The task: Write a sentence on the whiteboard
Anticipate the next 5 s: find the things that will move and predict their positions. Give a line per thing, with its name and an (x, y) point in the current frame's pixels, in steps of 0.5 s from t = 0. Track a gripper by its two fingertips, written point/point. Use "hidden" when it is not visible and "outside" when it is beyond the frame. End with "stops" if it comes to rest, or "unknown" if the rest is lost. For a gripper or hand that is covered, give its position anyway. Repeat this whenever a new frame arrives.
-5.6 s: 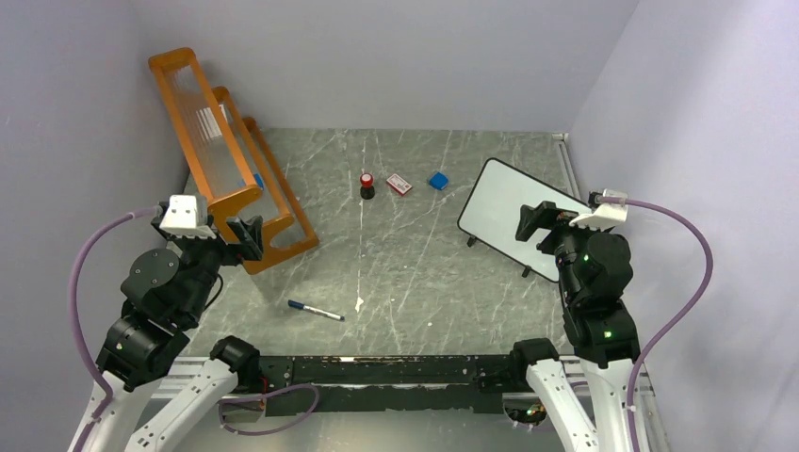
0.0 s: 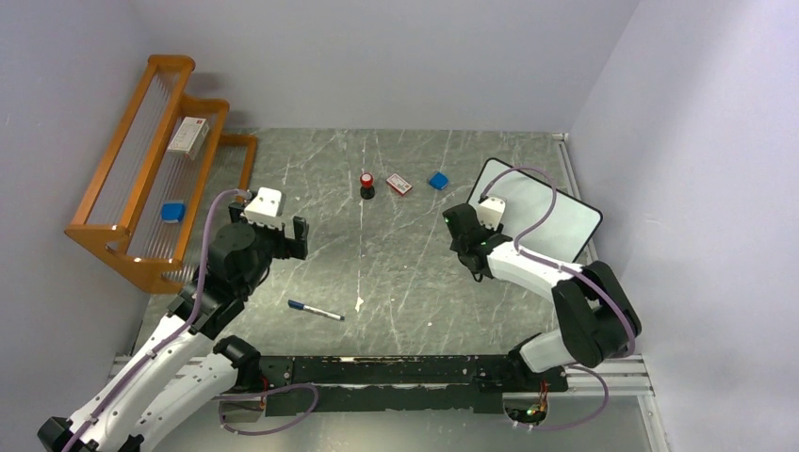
black-framed whiteboard: (531, 218) (532, 217) (529, 217) (506, 217) (467, 222) (431, 225) (412, 227) (423, 234) stops
robot's left gripper: (267, 214)/(307, 224) (268, 214)/(308, 224) (268, 214)/(308, 224) (269, 214)/(308, 224) (266, 213)/(306, 223) (257, 213)/(298, 219) (255, 213)/(296, 218) (256, 214)/(297, 219) (265, 222)/(305, 223) (273, 258)/(311, 248) (283, 304)/(309, 290)
robot's right gripper: (463, 241)/(481, 247) (466, 236)/(475, 240) (470, 238)/(474, 240) (454, 250)/(458, 251) (421, 264)/(426, 264) (392, 273)/(397, 272) (382, 280)/(386, 279) (395, 288)/(399, 287) (396, 287)/(406, 284) (403, 275)/(429, 270) (415, 269)/(448, 262)

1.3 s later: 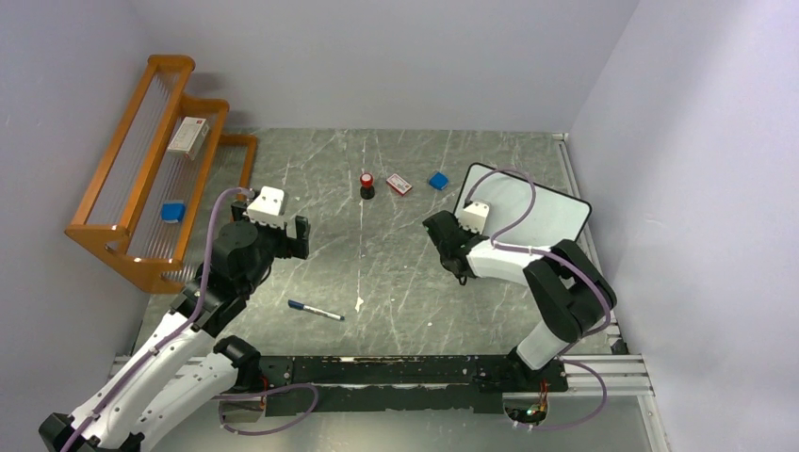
black-framed whiteboard: (521, 215) (482, 220) (441, 225) (419, 226) (418, 232) stops
robot's left gripper: (269, 214)/(309, 224) (268, 214)/(308, 223) (261, 213)/(301, 220) (255, 213)/(296, 218) (256, 213)/(297, 219) (260, 217)/(300, 221) (272, 239)/(310, 235) (276, 289)/(309, 274) (296, 308)/(312, 298) (305, 311)/(313, 306) (315, 302)/(317, 301)
robot's right gripper: (462, 245)/(466, 247) (433, 259)/(437, 260) (401, 270)/(405, 270) (386, 275)/(390, 274) (387, 287)/(391, 285) (396, 287)/(401, 286) (395, 279)/(416, 275) (412, 270)/(444, 264) (416, 268)/(450, 259) (414, 269)/(448, 258) (400, 273)/(434, 255)

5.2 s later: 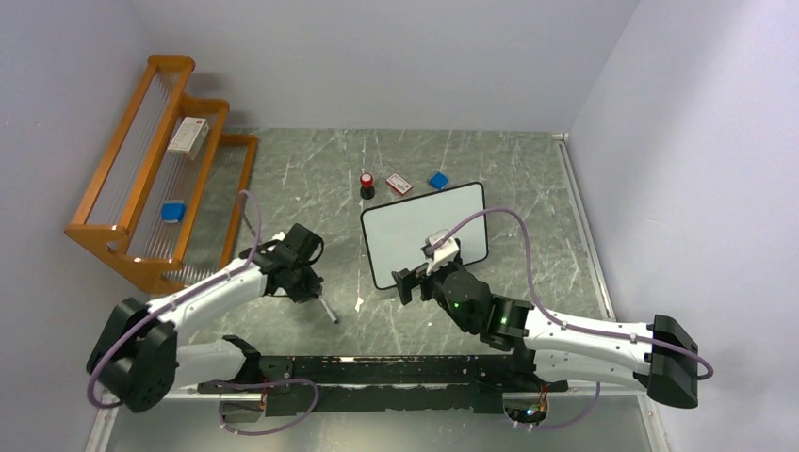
white marker pen: (323, 302) (323, 258) (332, 218) (340, 214) (342, 215) (343, 216) (343, 216) (360, 211) (383, 204) (383, 216) (380, 231)
blue marker cap: hidden (306, 242) (311, 203) (319, 199) (323, 199) (325, 200) (325, 200) (341, 199) (364, 195) (362, 210) (358, 227)
robot's left gripper: (317, 294)/(319, 292) (314, 250)/(315, 248) (325, 213)/(325, 212) (333, 208)/(333, 206) (337, 208)/(337, 206) (338, 210)/(339, 208) (338, 210)/(338, 208) (325, 217)/(334, 204) (317, 193)/(350, 206) (345, 199)/(360, 238) (363, 226)/(365, 239)
robot's right gripper: (393, 271)/(427, 252) (372, 266)/(405, 246) (349, 252)/(378, 233) (335, 236)/(356, 223) (340, 228)/(352, 221) (342, 225)/(351, 220) (345, 220)/(348, 219) (354, 221)/(357, 219) (388, 209)/(391, 208) (391, 229)/(393, 227) (387, 237)/(388, 235)

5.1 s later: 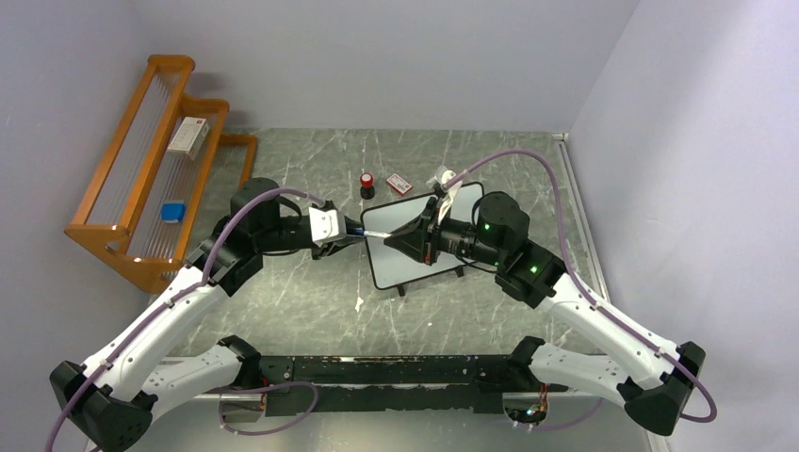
white marker pen: (380, 235) (377, 235) (376, 240) (378, 248) (379, 248) (381, 249) (392, 248) (404, 245) (417, 242) (441, 234) (447, 233)
blue marker cap: (357, 232) (355, 235) (355, 242) (357, 248) (358, 249) (360, 251) hidden hidden hidden hidden hidden
robot's left gripper: (363, 227)/(365, 238) (364, 238)/(364, 241) (365, 248)/(365, 251) (364, 249)/(364, 252) (365, 250)/(365, 253) (367, 251)/(367, 254) (369, 249)/(369, 252) (355, 239)/(356, 242) (337, 226)/(338, 228) (321, 236)/(323, 236) (314, 249)/(316, 250)
robot's right gripper: (386, 238)/(387, 236) (384, 239)/(386, 235) (378, 250)/(388, 235) (380, 258)/(386, 247) (381, 254)/(385, 247) (383, 249)/(384, 247) (387, 249)/(388, 247) (403, 247)/(404, 244) (426, 242)/(427, 239) (445, 236)/(447, 234) (454, 234)/(457, 232)

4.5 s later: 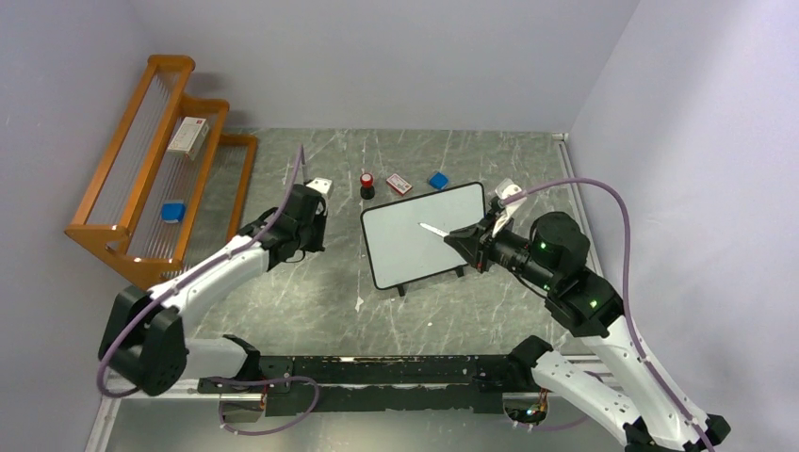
white marker pen: (443, 234) (448, 233) (450, 232) (446, 231) (442, 226) (438, 221) (430, 222) (421, 228) (409, 235) (396, 243) (385, 249)
robot's left gripper: (318, 237)/(321, 238) (314, 249)/(316, 250) (303, 245)/(321, 248) (283, 202)/(319, 208) (286, 180)/(322, 192) (334, 194)/(357, 212) (360, 201)/(373, 215) (371, 212)/(376, 218) (373, 219)/(373, 220) stops
robot's right gripper: (446, 235)/(449, 233) (454, 234)/(457, 232) (452, 233)/(455, 231) (448, 233)/(451, 231) (443, 227)/(446, 224) (436, 223)/(439, 220) (431, 222)/(434, 219) (418, 229)/(421, 227) (410, 237)/(412, 235) (392, 251)/(395, 248) (381, 244)/(384, 241)

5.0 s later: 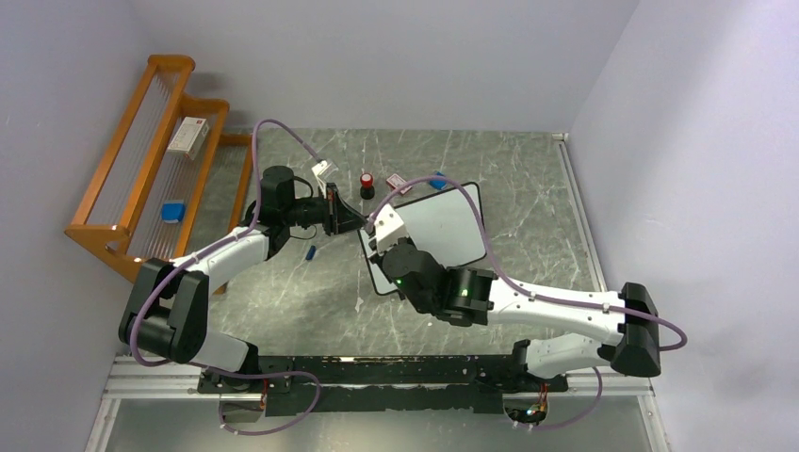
robot's right gripper: (381, 244)/(384, 241) (376, 246)/(379, 243) (378, 243)/(381, 242) (378, 243)/(381, 241) (377, 244)/(380, 242) (378, 247)/(381, 245) (379, 251)/(382, 250) (380, 257)/(383, 255) (381, 261)/(384, 259) (383, 251)/(387, 249) (379, 246)/(382, 245)

